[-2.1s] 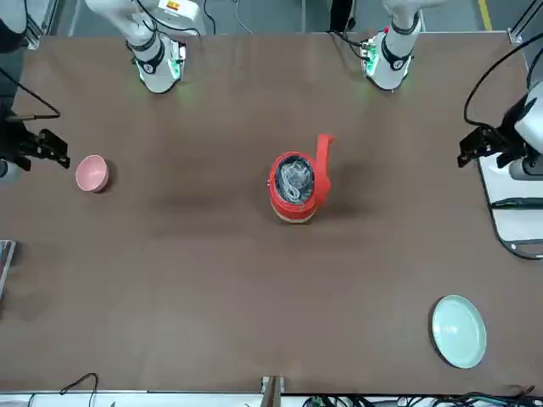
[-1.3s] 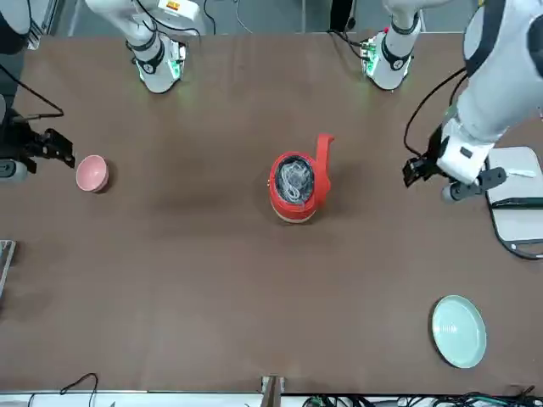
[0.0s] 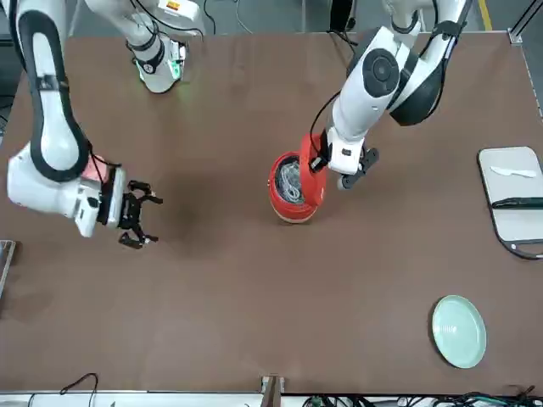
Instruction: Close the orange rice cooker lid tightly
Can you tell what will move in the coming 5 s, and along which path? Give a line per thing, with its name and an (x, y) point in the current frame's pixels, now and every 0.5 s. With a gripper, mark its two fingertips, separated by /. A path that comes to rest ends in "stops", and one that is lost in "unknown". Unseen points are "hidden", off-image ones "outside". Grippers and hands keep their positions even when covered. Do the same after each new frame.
orange rice cooker lid: (313, 169) (300, 171) (296, 176) stops
left gripper: (162, 201)/(158, 239) (209, 198)/(205, 231) (233, 183)/(232, 208) (249, 181)/(247, 203) (256, 175)/(254, 198) (259, 175)/(256, 197) (260, 177)/(257, 199) (263, 177)/(261, 200) (265, 179)/(262, 201) stops
right gripper: (311, 164)/(313, 171) (291, 167)/(294, 174) (283, 176)/(286, 182) (286, 177)/(288, 184) (340, 186)/(344, 195) (399, 182)/(403, 192) (440, 174)/(442, 184) (453, 165)/(453, 174) (455, 161)/(455, 170) (458, 157)/(458, 167) (459, 155)/(459, 165)

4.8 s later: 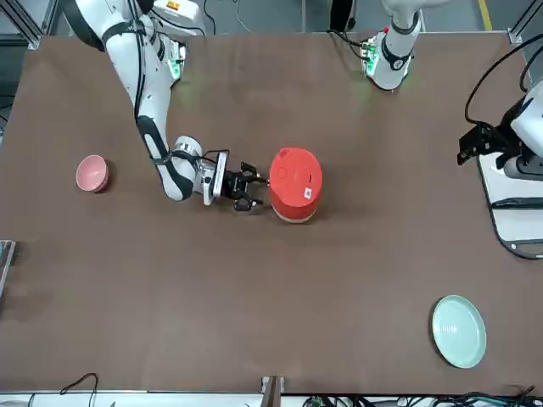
left gripper: (267, 181)/(263, 203) (268, 181)/(265, 199) (269, 181)/(268, 195) (268, 179)/(266, 198) (263, 179)/(258, 209) (255, 188)/(249, 220) (244, 189)/(237, 222) (233, 187)/(226, 222) (220, 193)/(205, 224) (208, 205)/(185, 221) (174, 204)/(169, 214)

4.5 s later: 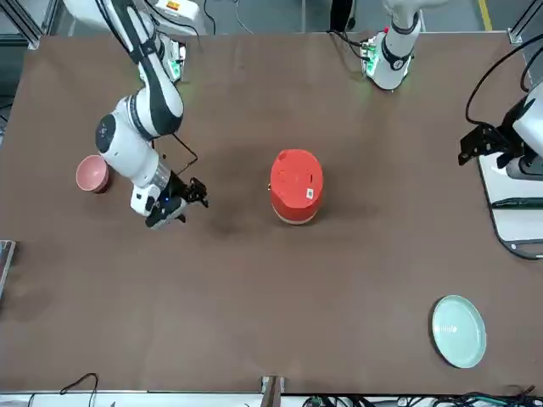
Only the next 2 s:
left gripper: (208, 205)/(185, 221) (174, 204)/(169, 214) (135, 201)/(134, 209) (96, 199)/(94, 208) (66, 181)/(64, 190)

